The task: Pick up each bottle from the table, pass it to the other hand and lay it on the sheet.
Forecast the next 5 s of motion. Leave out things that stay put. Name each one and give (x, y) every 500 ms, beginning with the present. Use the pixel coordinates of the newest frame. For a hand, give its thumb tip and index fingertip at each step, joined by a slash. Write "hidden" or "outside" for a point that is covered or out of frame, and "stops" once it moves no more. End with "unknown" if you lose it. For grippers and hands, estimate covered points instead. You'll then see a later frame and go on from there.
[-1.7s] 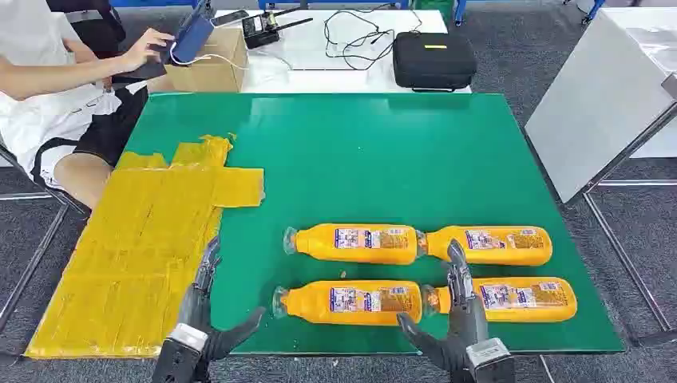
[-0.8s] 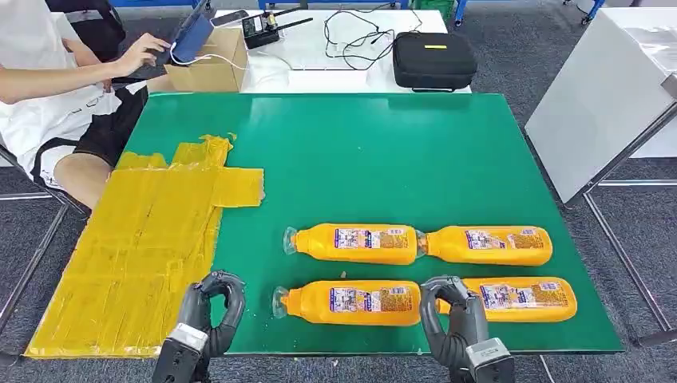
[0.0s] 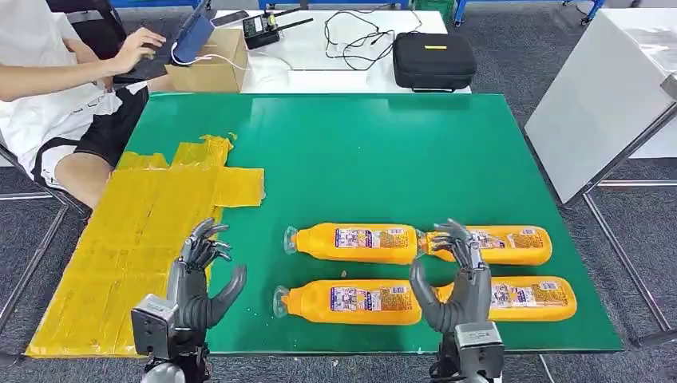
orange detergent bottle: (353, 243) (353, 243) (353, 243) (353, 243) (353, 243) (354, 237) (354, 231) (353, 227) (351, 220) (354, 206) (357, 193)
left robot hand: (243, 267)/(225, 226) (251, 276)/(218, 216) (261, 281)/(219, 209) (268, 279)/(228, 205) (274, 276)/(237, 201) (282, 273)/(246, 198) (285, 270)/(251, 197) (291, 271)/(257, 198) (297, 275)/(263, 200) (296, 279)/(263, 205) (294, 283)/(262, 211)
right robot hand: (416, 263)/(435, 226) (403, 264)/(435, 208) (387, 259)/(411, 191) (368, 263)/(367, 200) (359, 262)/(357, 201) (357, 258)/(357, 201) (359, 255)/(359, 205) (362, 251)/(361, 206) (364, 246)/(362, 202) (361, 239)/(369, 193) (358, 231)/(375, 183)
person's right hand: (153, 53)/(165, 40) (159, 52)/(172, 39) (160, 50)/(173, 37) (159, 51)/(175, 39) (157, 61)/(171, 48) (160, 60)/(172, 45) (161, 55)/(174, 38) (162, 60)/(172, 42) (163, 67)/(170, 50) (162, 63)/(170, 49) (162, 60)/(170, 47)

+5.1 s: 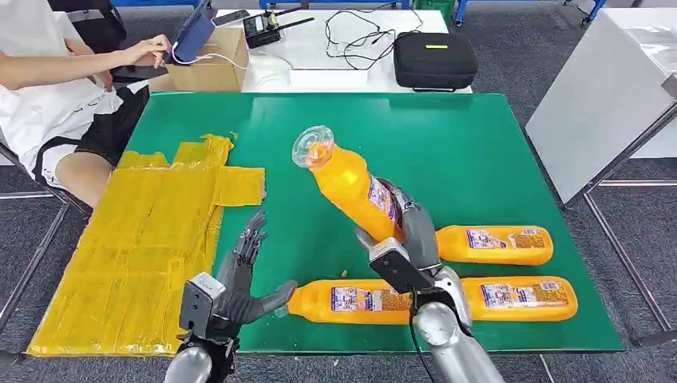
orange detergent bottle: (358, 190) (308, 224) (277, 243) (273, 243) (263, 252) (254, 261) (252, 262) (252, 264) (252, 255) (246, 232) (231, 221)
smartphone: (230, 18) (230, 18) (230, 18) (230, 18) (230, 18) (230, 18) (230, 18) (225, 19) (220, 19) hidden (136, 70)
left robot hand: (294, 284)/(262, 212) (296, 281)/(260, 210) (297, 280)/(258, 210) (297, 280)/(259, 210) (288, 282)/(260, 208) (279, 284)/(260, 206) (276, 283)/(266, 223) (279, 285)/(270, 233) (274, 280)/(266, 224) (255, 264)/(254, 202) (241, 250)/(240, 191)
right robot hand: (358, 230)/(377, 181) (324, 265)/(331, 207) (303, 287)/(302, 224) (299, 291)/(298, 226) (288, 295)/(285, 233) (277, 300)/(271, 240) (275, 300)/(269, 242) (276, 303)/(272, 238) (297, 290)/(312, 213) (334, 265)/(380, 182) (345, 261)/(396, 177)
person's right hand: (162, 59)/(170, 47) (163, 60)/(171, 47) (149, 64)/(157, 57) (114, 74)/(120, 83) (133, 71)/(138, 70) (151, 67)/(156, 58) (171, 45)/(179, 34) (184, 28)/(193, 19) (186, 26)/(195, 17) (160, 45)/(172, 41) (128, 69)/(142, 74)
person's left hand: (108, 73)/(110, 89) (108, 73)/(111, 89) (106, 71)/(107, 86) (102, 65)/(97, 78) (103, 66)/(102, 82) (104, 68)/(107, 86) (107, 71)/(109, 88) (108, 71)/(110, 88) (108, 70)/(111, 87) (109, 68)/(108, 84) (108, 66)/(102, 80)

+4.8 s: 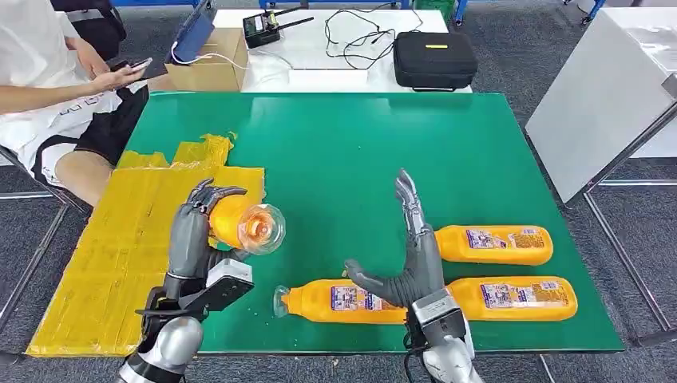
orange detergent bottle: (240, 222) (217, 218) (194, 215) (194, 222) (191, 223) (186, 222) (186, 221) (186, 221) (186, 221) (186, 221) (193, 183)
orange detergent bottle: (351, 302) (351, 302) (351, 302) (351, 302) (351, 302) (351, 302) (351, 302) (351, 302) (351, 302) (351, 302) (358, 288)
smartphone: (136, 69) (135, 72) (133, 75) (132, 75) (131, 77) (130, 78) (132, 74) (122, 57) (116, 56) (116, 68) (117, 67)
left robot hand: (246, 254)/(245, 191) (233, 243)/(233, 189) (220, 233)/(220, 187) (220, 239)/(221, 195) (221, 241)/(220, 195) (220, 241)/(215, 192) (219, 241)/(215, 191) (222, 248)/(209, 177) (236, 236)/(195, 174) (237, 231)/(183, 172) (220, 223)/(147, 168)
right robot hand: (347, 263)/(399, 180) (343, 258)/(392, 173) (340, 252)/(385, 166) (335, 255)/(379, 167) (332, 253)/(374, 166) (327, 251)/(367, 166) (328, 252)/(366, 169) (333, 277)/(349, 203) (338, 308)/(335, 240) (345, 322)/(332, 258) (355, 322)/(345, 262)
person's right hand: (128, 68)/(144, 72) (127, 70)/(140, 77) (126, 73)/(136, 81) (123, 73)/(135, 82) (121, 77)/(138, 81) (124, 82)/(142, 79) (126, 76)/(141, 78) (120, 57)/(130, 62) (130, 99)/(133, 113) (146, 200)/(137, 233) (167, 151)/(159, 182)
person's left hand: (108, 66)/(103, 79) (107, 67)/(102, 80) (107, 69)/(102, 81) (107, 69)/(102, 81) (108, 71)/(103, 84) (111, 71)/(111, 83) (113, 65)/(127, 73) (118, 50)/(115, 61) (122, 47)/(109, 62) (124, 60)/(113, 68) (125, 61)/(127, 72)

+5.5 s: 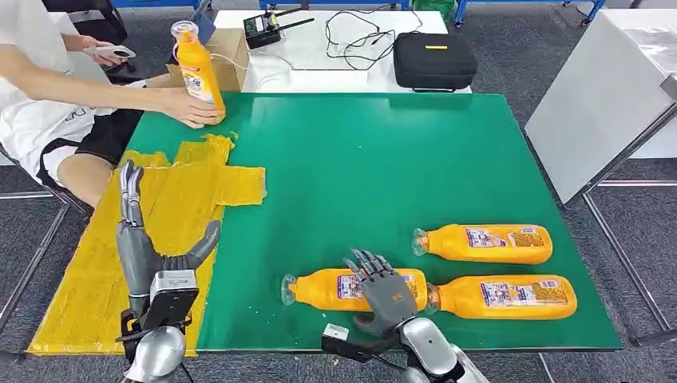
orange detergent bottle: (358, 290) (358, 289) (358, 284) (359, 281) (361, 279) (366, 268) (377, 241) (418, 223) (383, 236) (326, 255) (281, 270)
smartphone: (110, 51) (99, 50) (113, 57) (122, 62) (129, 66) (133, 68) (131, 69) (134, 70) (141, 71) (147, 72) (152, 73)
left robot hand: (216, 222)/(139, 168) (215, 222)/(138, 168) (212, 220)/(132, 169) (214, 221)/(134, 169) (216, 222)/(140, 169) (229, 232)/(163, 173) (257, 253)/(215, 182) (277, 277)/(257, 194) (286, 284)/(270, 196) (292, 285)/(276, 195) (297, 285)/(285, 202)
right robot hand: (355, 318)/(345, 260) (355, 318)/(345, 259) (360, 308)/(352, 252) (365, 304)/(356, 253) (370, 303)/(360, 257) (376, 293)/(372, 249) (383, 273)/(397, 223) (401, 251)/(446, 220) (370, 265)/(410, 231) (325, 288)/(351, 245) (290, 305)/(304, 256)
person's right hand: (207, 100)/(220, 113) (164, 82)/(172, 96) (124, 69)/(136, 74) (118, 67)/(133, 71) (120, 67)/(137, 73) (121, 67)/(139, 75) (118, 67)/(136, 76) (120, 66)/(140, 78) (128, 66)/(148, 78) (137, 66)/(156, 78) (144, 67)/(162, 77)
person's left hand: (110, 44)/(121, 60) (105, 44)/(110, 57) (112, 50)/(110, 64) (111, 58)/(106, 72) (107, 65)/(100, 79) (104, 69)/(96, 83) (103, 67)/(94, 81) (103, 67)/(93, 80) (105, 71)/(94, 81) (108, 74)/(95, 83) (110, 77)/(95, 84)

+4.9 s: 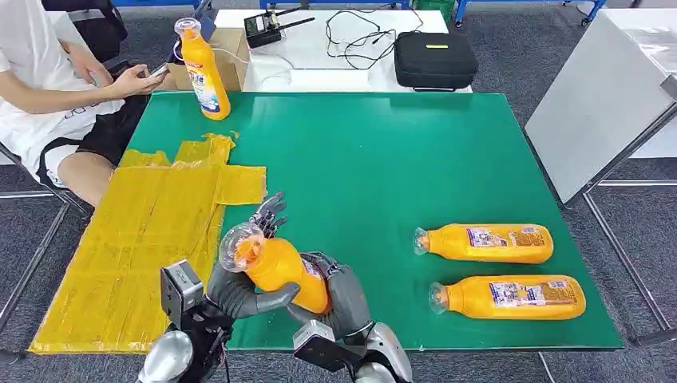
orange detergent bottle: (280, 271) (285, 269) (285, 269) (283, 269) (283, 268) (283, 267) (280, 263) (263, 249) (205, 206) (187, 206) (181, 227)
smartphone: (152, 73) (151, 72) (152, 63) (152, 64) (152, 63) stops
left robot hand: (297, 287)/(281, 195) (296, 278)/(297, 230) (297, 276)/(293, 239) (301, 285)/(297, 211) (301, 284)/(291, 203) (301, 282)/(296, 233) (297, 278)/(294, 234) (284, 262)/(273, 219) (244, 227)/(235, 181) (228, 223)/(233, 181) (225, 240)/(231, 202)
right robot hand: (290, 306)/(304, 256) (290, 304)/(308, 256) (289, 304)/(308, 256) (289, 306)/(308, 256) (290, 306)/(309, 256) (289, 305)/(308, 254) (288, 303)/(311, 230) (301, 288)/(339, 214) (332, 269)/(398, 196) (348, 260)/(425, 188) (350, 256)/(427, 175)
person's right hand: (144, 67)/(163, 77) (144, 69)/(161, 78) (144, 67)/(156, 73) stops

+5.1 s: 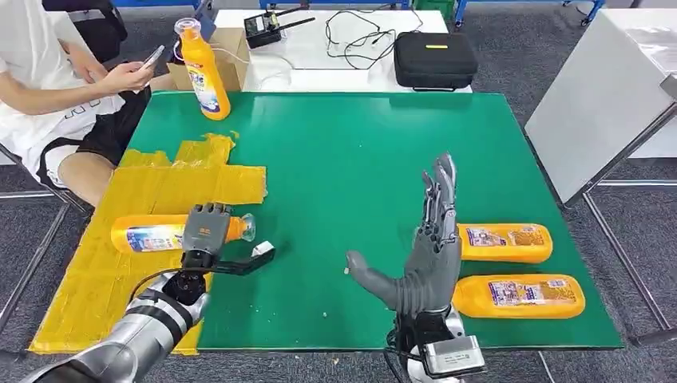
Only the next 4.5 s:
orange detergent bottle: (180, 232) (188, 216) (190, 214) (192, 212) (192, 212) (193, 212) (173, 145) (172, 99) (179, 96) (181, 92)
smartphone: (150, 59) (150, 61) (153, 63) (154, 65) (147, 67) (149, 59) (153, 58) (153, 67) (153, 73) (154, 77)
left robot hand: (224, 244)/(230, 207) (225, 242)/(232, 194) (240, 253)/(245, 200) (269, 271)/(267, 208) (286, 274)/(271, 207) (294, 276)/(276, 206) (296, 272)/(277, 201) (300, 269)/(280, 198) stops
right robot hand: (350, 255)/(426, 172) (349, 254)/(424, 174) (356, 248)/(424, 175) (386, 241)/(433, 178) (430, 242)/(450, 180) (475, 241)/(479, 183) (499, 237)/(499, 181) (509, 237)/(505, 187) (516, 248)/(508, 205) (518, 255)/(510, 215)
person's right hand: (142, 65)/(152, 71) (142, 66)/(152, 72) (144, 66)/(156, 74) (145, 67)/(157, 75) (139, 64)/(147, 73) (154, 152)/(153, 175) (171, 148)/(183, 168) (184, 125)/(203, 135) (187, 126)/(206, 134) (187, 123)/(207, 131)
person's left hand: (107, 74)/(93, 81) (107, 76)/(93, 84) (109, 77)/(95, 84) (118, 72)/(110, 81) (134, 58)/(139, 71) (146, 50)/(144, 65) (152, 48)/(144, 64) (152, 55)/(146, 71) (151, 59)/(147, 75) (154, 63)/(147, 78)

